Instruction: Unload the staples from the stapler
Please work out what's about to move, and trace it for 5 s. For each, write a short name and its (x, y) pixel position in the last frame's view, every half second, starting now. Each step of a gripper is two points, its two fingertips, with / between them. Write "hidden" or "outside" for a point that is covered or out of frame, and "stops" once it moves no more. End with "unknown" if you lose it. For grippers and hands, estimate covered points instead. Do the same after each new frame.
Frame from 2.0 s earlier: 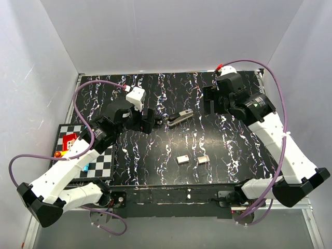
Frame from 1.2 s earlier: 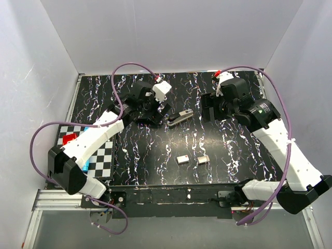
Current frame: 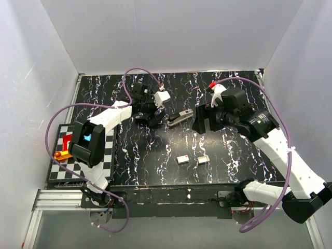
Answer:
black stapler: (149, 121) (149, 121) (149, 121) (150, 121) (150, 122) (154, 123) (164, 138) (168, 149) stops
robot's left gripper: (152, 108)/(160, 122) (152, 109)/(159, 123) (152, 110)/(158, 120) (154, 113)/(156, 117) (153, 114)/(156, 117) (154, 113)/(157, 116) (165, 130)/(166, 135) (166, 141)/(166, 146) stops
robot's right gripper: (193, 127)/(209, 121) (191, 128)/(207, 122) (191, 128)/(207, 122) (191, 128)/(207, 122) (191, 128)/(207, 121) (190, 129)/(206, 122) (185, 137)/(196, 124) (180, 147)/(186, 130) (173, 150)/(177, 135) (171, 147)/(173, 138) (170, 148)/(172, 141)

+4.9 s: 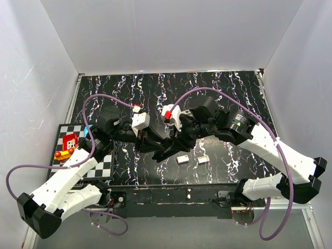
black stapler: (169, 150) (169, 151) (169, 152) (170, 154) (169, 154) (168, 154) (168, 155) (166, 157) (164, 159) (161, 160) (159, 161)
robot's right gripper: (170, 148)/(172, 141) (171, 148)/(172, 144) (172, 150)/(173, 147) (172, 151)/(172, 148) (171, 151)/(171, 148) (170, 150)/(170, 147) (171, 151)/(172, 147) (170, 153)/(171, 150) (169, 155)/(169, 152) (168, 157)/(168, 153) (166, 158)/(167, 155)

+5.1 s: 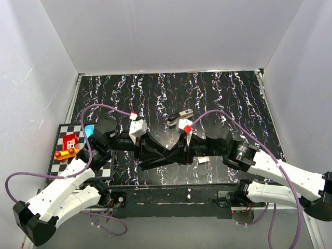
black stapler: (158, 161) (156, 163) (154, 165) (154, 166) (159, 172) (172, 188) (177, 185) (177, 174) (173, 163) (167, 155) (164, 156)
robot's left gripper: (164, 148)/(164, 154) (162, 149)/(162, 155) (160, 149)/(160, 155) (158, 150)/(159, 156) (153, 127)/(153, 128) (149, 117)/(150, 118) (154, 125)/(156, 141) (159, 137)/(157, 157) (164, 140)/(162, 158) (166, 141)/(165, 157) (166, 147)/(166, 152)
robot's right gripper: (166, 158)/(166, 155) (163, 161)/(164, 158) (162, 162)/(163, 159) (160, 164)/(161, 161) (169, 185)/(170, 182) (178, 193)/(179, 191) (182, 184)/(183, 181) (183, 173)/(184, 170) (176, 161)/(176, 157) (167, 152)/(168, 149) (166, 152)/(166, 149)

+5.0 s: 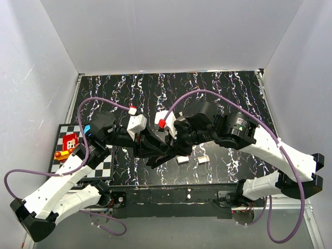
black stapler: (164, 157) (158, 163) (158, 168) (160, 161) (162, 153) (161, 148) (159, 142) (156, 139) (154, 139) (150, 139) (148, 138)
robot's left gripper: (166, 147)/(166, 152) (165, 150)/(165, 156) (163, 147)/(163, 153) (167, 144)/(166, 150) (167, 139)/(167, 145) (163, 132)/(166, 137) (161, 125)/(164, 128) (158, 122)/(162, 125) (156, 121)/(160, 124) (150, 118)/(154, 120) (147, 109)/(152, 110)
robot's right gripper: (166, 152)/(166, 149) (165, 159)/(166, 155) (173, 172)/(173, 169) (173, 159)/(174, 156) (176, 151)/(177, 147) (182, 137)/(186, 130) (173, 122)/(173, 122) (164, 121)/(164, 121) (159, 125)/(159, 125) (155, 131)/(155, 131) (151, 138)/(151, 138)

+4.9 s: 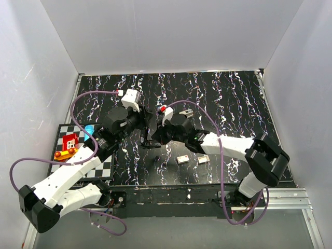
black stapler: (148, 138) (149, 139) (148, 137) (148, 134) (143, 132) (140, 134) (141, 135) (144, 135) (148, 133) (153, 135) (162, 143)
small strip of staples: (164, 164) (159, 164) (161, 157) (161, 157) (161, 157) (161, 157) hidden hidden (161, 157) stops
robot's left gripper: (147, 112)/(152, 113) (149, 105)/(154, 106) (151, 104)/(156, 105) (148, 102)/(153, 102) (139, 101)/(144, 102) (133, 104)/(139, 105) (135, 105)/(140, 106) (137, 107)/(142, 107) (140, 112)/(144, 113) (150, 118)/(154, 120) (162, 128)/(163, 133)
robot's right gripper: (152, 136)/(152, 136) (149, 141)/(149, 141) (148, 141)/(148, 141) (149, 141)/(149, 141) (154, 134)/(154, 134) (170, 130)/(170, 130) (161, 157)/(161, 157) (155, 150)/(155, 150) (164, 133)/(164, 133) (181, 125)/(181, 125) (181, 140)/(181, 140)

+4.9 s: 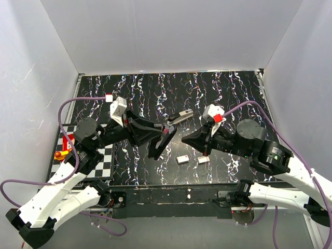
black stapler: (162, 142) (164, 151) (163, 154) (164, 160) (168, 159) (169, 141) (155, 115) (142, 109) (139, 116) stops
robot's left gripper: (161, 125)/(162, 130) (166, 136)/(165, 142) (167, 141)/(166, 147) (172, 149)/(170, 155) (173, 150)/(172, 156) (175, 133)/(176, 138) (155, 100)/(160, 102) (140, 97)/(145, 97) (137, 104)/(142, 104) (136, 104)/(144, 105) (133, 95)/(143, 96)
robot's right gripper: (182, 138)/(182, 138) (177, 147)/(177, 147) (171, 150)/(171, 150) (168, 156)/(168, 156) (174, 157)/(174, 157) (184, 149)/(184, 149) (191, 145)/(191, 145) (189, 150)/(189, 150) (186, 152)/(186, 152) (185, 152)/(187, 151) (178, 133)/(191, 130)

